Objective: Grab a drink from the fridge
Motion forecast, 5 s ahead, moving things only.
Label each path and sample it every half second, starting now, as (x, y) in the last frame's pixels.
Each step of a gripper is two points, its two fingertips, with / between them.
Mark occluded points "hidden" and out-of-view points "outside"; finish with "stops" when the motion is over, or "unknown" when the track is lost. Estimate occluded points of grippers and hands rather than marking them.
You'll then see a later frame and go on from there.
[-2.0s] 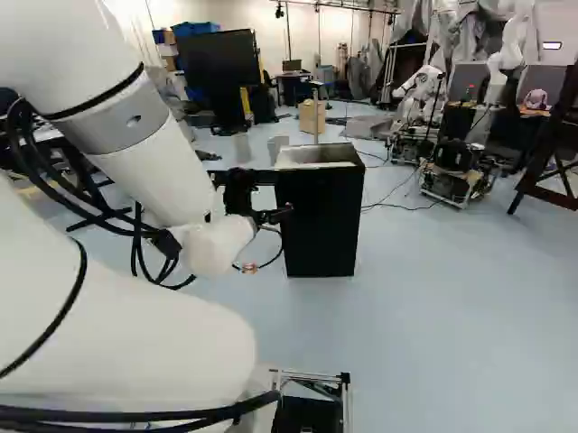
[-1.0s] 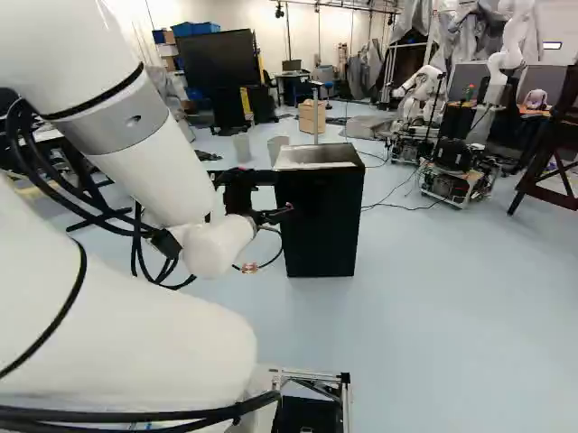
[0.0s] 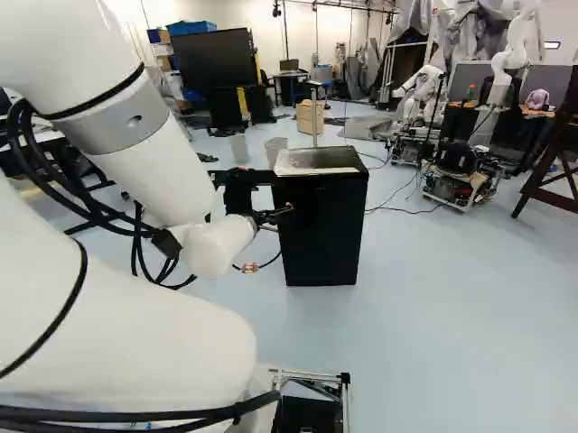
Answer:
black mini fridge door: (321, 228) (324, 233) (330, 236) (335, 239) stops
black gripper with orange fingertips: (291, 207)/(246, 204) (291, 207)/(246, 204) (291, 207)/(246, 204) (291, 207)/(246, 204) (290, 206)/(245, 203) (288, 200)/(244, 196) (285, 197)/(243, 191) (282, 193)/(242, 186) (281, 197)/(246, 188) (281, 203)/(251, 191) (282, 209)/(256, 194)

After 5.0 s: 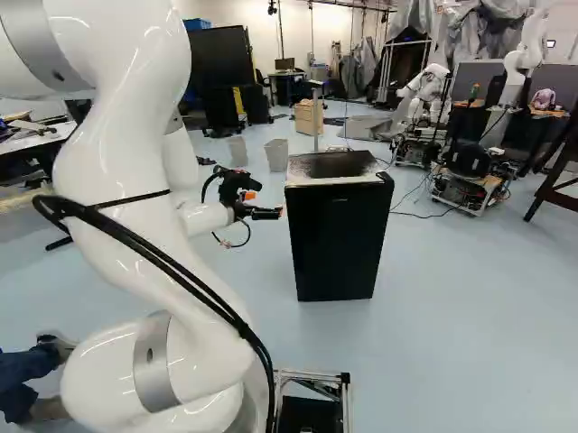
black gripper with orange fingertips: (282, 209)/(256, 194) (289, 215)/(265, 200) (292, 218)/(271, 201) (290, 216)/(270, 198) (291, 212)/(272, 194) (294, 210)/(275, 192) (296, 209)/(277, 191) (298, 208)/(280, 189) stops

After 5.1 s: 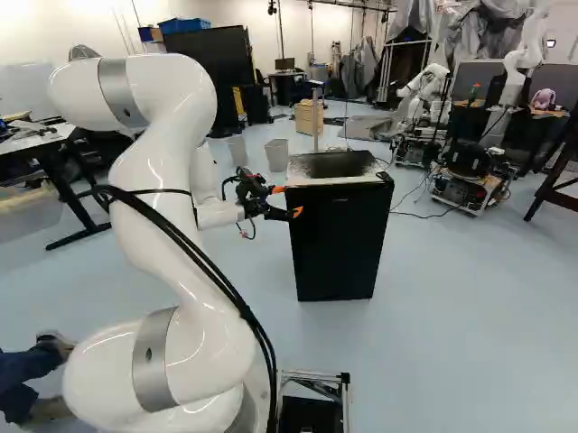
black mini fridge door: (338, 241) (338, 243) (339, 246) (341, 250) (343, 254) (344, 256) (344, 256) (346, 259) (351, 265) (360, 269) (370, 273)
black gripper with orange fingertips: (303, 207)/(284, 189) (305, 209)/(287, 190) (307, 211)/(289, 192) (310, 216)/(291, 197) (312, 222)/(292, 202) (318, 228)/(298, 208) (325, 235)/(304, 213) (337, 241)/(316, 217) (351, 249)/(331, 222) (368, 258)/(349, 227) (386, 267)/(370, 232)

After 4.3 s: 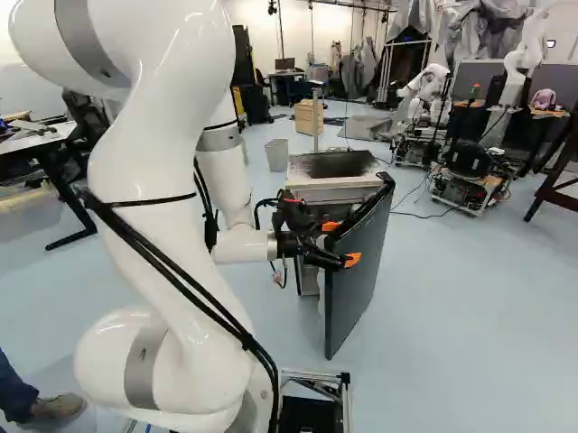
black mini fridge door: (356, 268) (366, 272) (376, 276) (387, 280) (402, 281) (416, 281) (424, 280) stops
black gripper with orange fingertips: (360, 254)/(341, 225) (379, 264)/(362, 230) (398, 273)/(382, 235) (416, 282)/(402, 240) (439, 287)/(426, 242) (461, 291)/(450, 245) (474, 291)/(464, 245) (476, 286)/(458, 241) (470, 281)/(444, 239) (450, 274)/(417, 239) (430, 268)/(389, 238)

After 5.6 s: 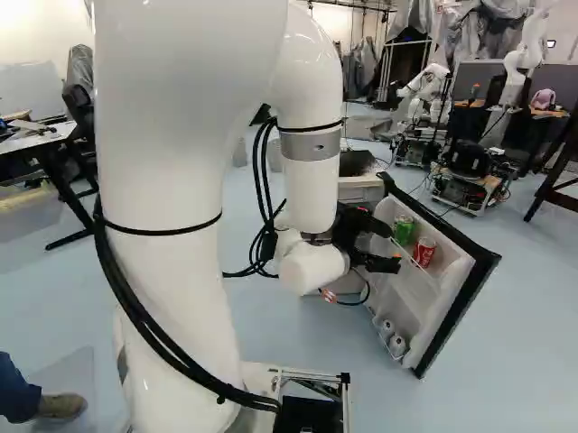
black gripper with orange fingertips: (399, 256)/(355, 234) (377, 244)/(333, 230) (366, 238)/(324, 228) (354, 231)/(315, 226) (349, 228)/(313, 225) (345, 226)/(312, 225) (342, 226)/(311, 226) (340, 225)/(310, 224) (337, 224)/(308, 223) stops

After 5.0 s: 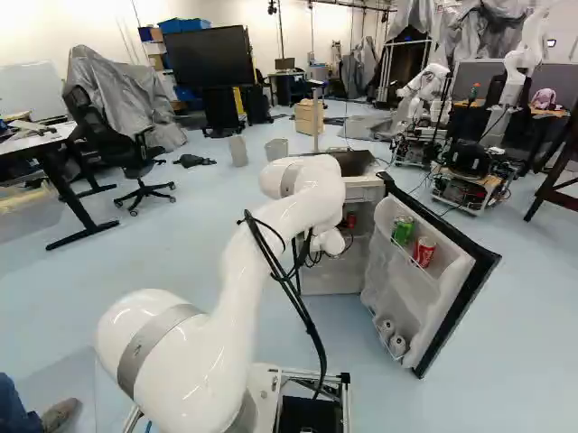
black gripper with orange fingertips: (333, 222)/(307, 222) (329, 222)/(310, 222) (326, 221)/(314, 221) (326, 219)/(314, 219) (327, 218)/(314, 218) (326, 216)/(314, 216) (325, 214)/(312, 214) (323, 212)/(309, 212) (321, 209)/(306, 209) (318, 206)/(303, 206) (316, 204)/(300, 204)

